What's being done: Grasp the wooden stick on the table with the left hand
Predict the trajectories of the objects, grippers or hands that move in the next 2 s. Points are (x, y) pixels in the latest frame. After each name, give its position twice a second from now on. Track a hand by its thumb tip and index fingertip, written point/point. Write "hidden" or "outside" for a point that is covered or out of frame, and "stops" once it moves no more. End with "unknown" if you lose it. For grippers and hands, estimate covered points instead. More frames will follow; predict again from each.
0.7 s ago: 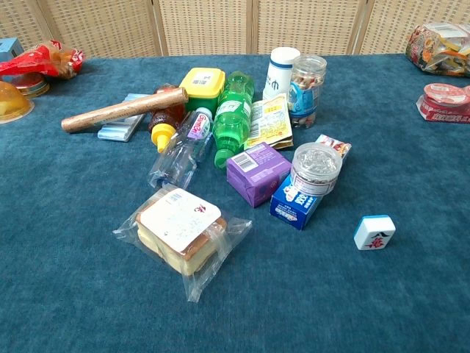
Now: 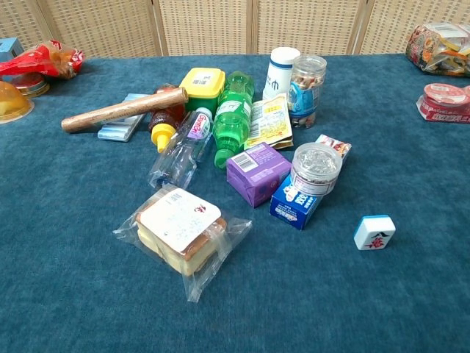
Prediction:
wooden stick: (125, 110) (125, 110) (124, 112) (118, 113) (109, 86)
left robot hand: outside outside (104, 143)/(110, 87) (120, 135)/(109, 111) (115, 110)/(98, 84)

